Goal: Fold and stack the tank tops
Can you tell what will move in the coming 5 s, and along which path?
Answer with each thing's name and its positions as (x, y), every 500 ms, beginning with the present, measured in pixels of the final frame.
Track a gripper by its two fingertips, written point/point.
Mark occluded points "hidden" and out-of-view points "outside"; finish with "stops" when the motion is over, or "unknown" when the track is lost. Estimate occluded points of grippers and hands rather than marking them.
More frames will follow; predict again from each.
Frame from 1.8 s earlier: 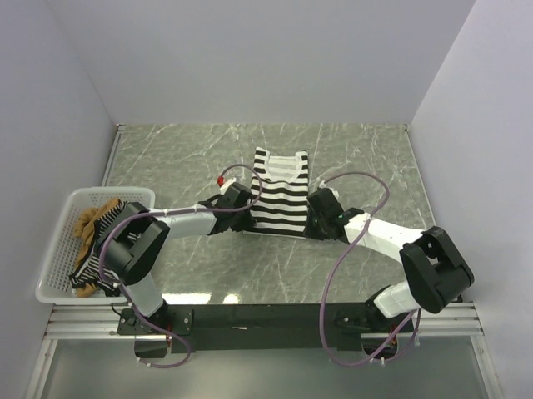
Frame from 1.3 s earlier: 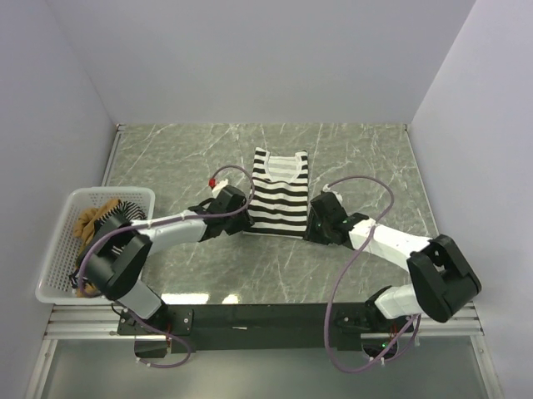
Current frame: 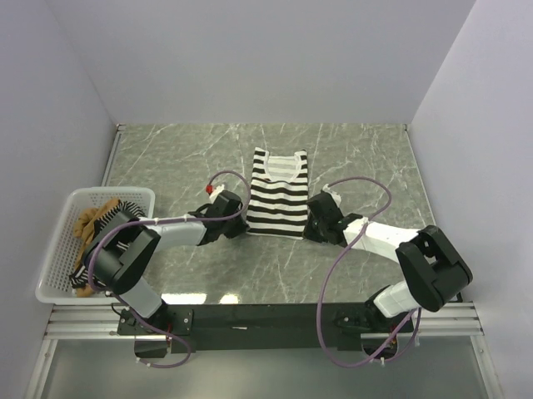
wide-striped black and white tank top: (278, 197) (276, 206) (274, 214) (273, 217) (271, 210) (269, 204) (268, 199) (268, 199) (268, 199) (270, 200) (277, 200)
robot's left gripper: (248, 228)/(248, 228) (246, 250)/(246, 250) (246, 249)/(246, 249) (245, 210)/(245, 210) (243, 173)/(249, 169) (226, 170)/(235, 163) (243, 211)/(247, 209) (243, 213)/(249, 211) (242, 208)/(248, 205) (226, 200)/(236, 195) (232, 200)/(242, 195)
robot's right gripper: (304, 234)/(304, 234) (307, 251)/(307, 251) (306, 250)/(306, 250) (307, 217)/(307, 217) (296, 176)/(302, 178) (301, 187)/(313, 190) (293, 202)/(307, 206) (297, 203)/(311, 207) (270, 203)/(284, 206) (266, 206)/(280, 209) (267, 199)/(282, 203)

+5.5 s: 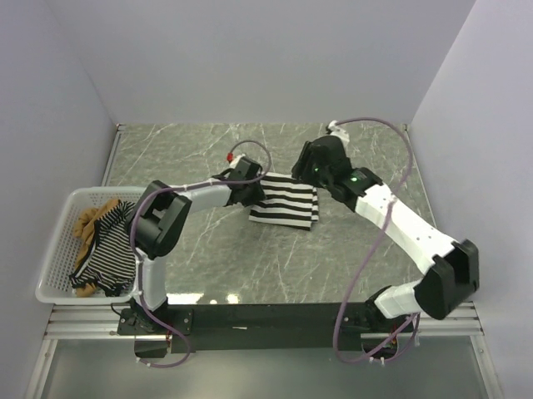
wide-striped black and white tank top: (285, 201) (331, 205) (365, 208) (391, 211) (399, 213) stops
thin-striped black and white tank top: (112, 248) (112, 248) (112, 248) (112, 248) (112, 248) (112, 248) (112, 248) (112, 248) (112, 248) (112, 248) (110, 236)
robot's left gripper: (258, 201)/(265, 198) (304, 203)/(309, 201) (340, 214)/(345, 213) (363, 218)/(369, 216) (366, 222)/(373, 220) (321, 211)/(329, 208) (191, 179)/(200, 168) (113, 227)/(116, 210) (109, 224)/(110, 208) (104, 220)/(104, 213) (94, 189)/(94, 189)
robot's right gripper: (294, 169)/(310, 174) (331, 162)/(347, 168) (344, 168)/(361, 174) (345, 173)/(363, 179) (347, 175)/(366, 181) (344, 175)/(363, 181) (323, 185)/(340, 189) (303, 189)/(320, 192) (303, 194)/(320, 196) stops

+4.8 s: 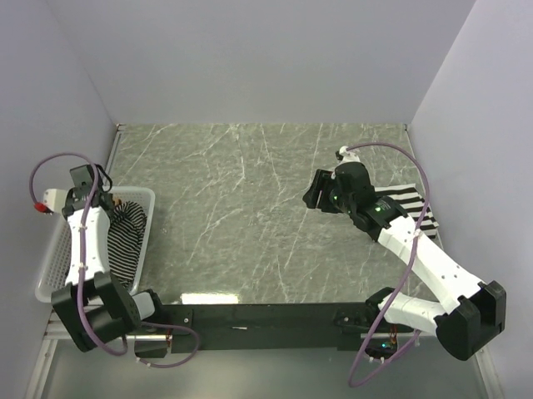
thin-striped black and white tank top: (112, 248) (117, 207) (161, 160) (238, 195) (261, 205) (261, 205) (261, 205) (261, 205) (260, 206) (252, 211) (264, 191)
robot's left gripper: (104, 212)/(104, 212) (82, 144)/(82, 144) (179, 65)/(179, 65) (212, 147)/(213, 145) (213, 196)/(226, 184) (251, 215)/(269, 206) (252, 226)/(265, 218) (258, 229)/(269, 222) (236, 233)/(236, 233) (210, 234)/(210, 234) (213, 191)/(213, 191)
robot's right gripper: (304, 197)/(320, 200) (304, 192)/(321, 194) (313, 168)/(330, 171) (315, 179)/(332, 183) (307, 220)/(322, 223) (305, 210)/(320, 214) (313, 207)/(327, 212) (314, 209)/(328, 214) (309, 214)/(323, 219) (294, 213)/(308, 217) (310, 187)/(310, 187)

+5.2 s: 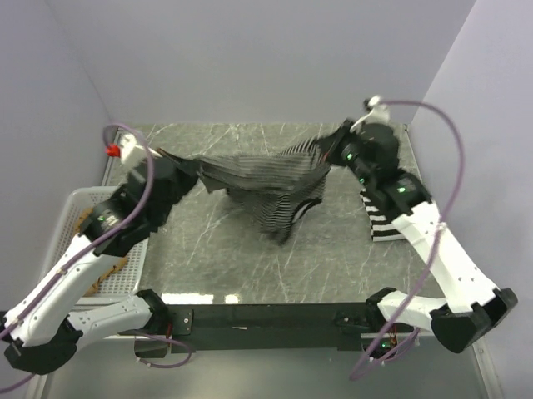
thin-striped black and white tank top: (268, 185) (277, 127) (275, 129) (272, 192) (273, 205) (271, 210) (270, 210) (270, 210) stops
robot's left gripper: (200, 161)/(200, 161) (222, 55)/(222, 55) (214, 121)/(214, 121) (223, 221)/(223, 221) (246, 244)/(246, 244) (227, 263)/(240, 252) (183, 222)/(193, 208) (188, 199)/(196, 189) (193, 195)/(200, 185) (200, 217)/(208, 207) (203, 199)/(210, 191)
robot's right gripper: (319, 141)/(319, 141) (324, 72)/(324, 72) (333, 135)/(336, 136) (332, 204)/(348, 210) (302, 226)/(318, 229) (290, 245)/(305, 244) (244, 252)/(258, 248) (211, 275)/(218, 271) (215, 276)/(219, 274) (235, 276)/(235, 276) (231, 276)/(231, 276)

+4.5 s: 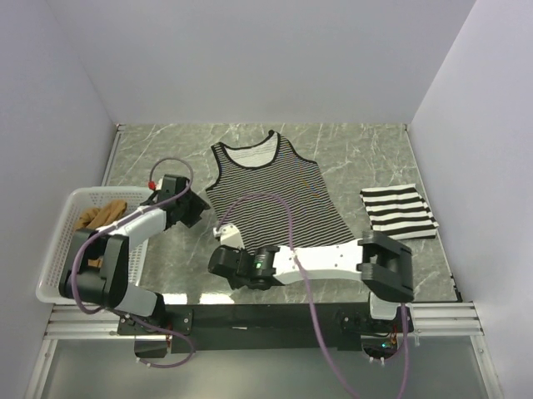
thin-striped black and white tank top: (275, 209) (274, 209) (272, 210) (269, 211) (257, 219) (267, 219) (271, 220) (271, 220) (270, 220) (266, 221) (255, 223)
robot's left gripper: (201, 217)/(209, 207) (203, 198)/(209, 190) (204, 198)/(208, 193) (203, 196)/(203, 196) (191, 187)/(191, 187) (224, 177)/(224, 177) (242, 176)/(242, 176) (236, 183)/(253, 175) (230, 180)/(231, 179) (227, 181)/(227, 181) (221, 156)/(235, 147)
robot's right gripper: (234, 275)/(234, 275) (231, 276)/(231, 276) (234, 275)/(234, 275) (233, 277)/(233, 277) (215, 279)/(215, 279) (258, 274)/(258, 274) (271, 273)/(271, 273) (274, 276)/(287, 275) (267, 271)/(274, 269) (237, 286)/(240, 284) (211, 258)/(223, 253)

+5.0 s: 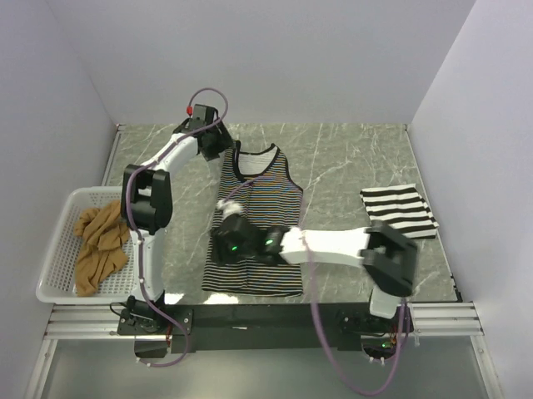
robot's left gripper: (221, 156)/(235, 147) (255, 173)/(267, 167) (280, 228)/(293, 226) (287, 262)/(300, 262) (291, 285)/(302, 288) (288, 295)/(297, 297) (293, 299)/(298, 300) (293, 294)/(293, 294) (267, 281)/(267, 281) (252, 285)/(252, 285) (249, 286)/(249, 286)
robot's right gripper: (212, 258)/(223, 253) (293, 185)/(304, 188) (297, 185)/(306, 188) (303, 191)/(303, 191) (314, 195)/(314, 195) (316, 195)/(316, 195) (316, 195)/(316, 195) (321, 193)/(321, 193) (310, 176)/(310, 176) (282, 176)/(282, 176) (272, 173)/(272, 173)

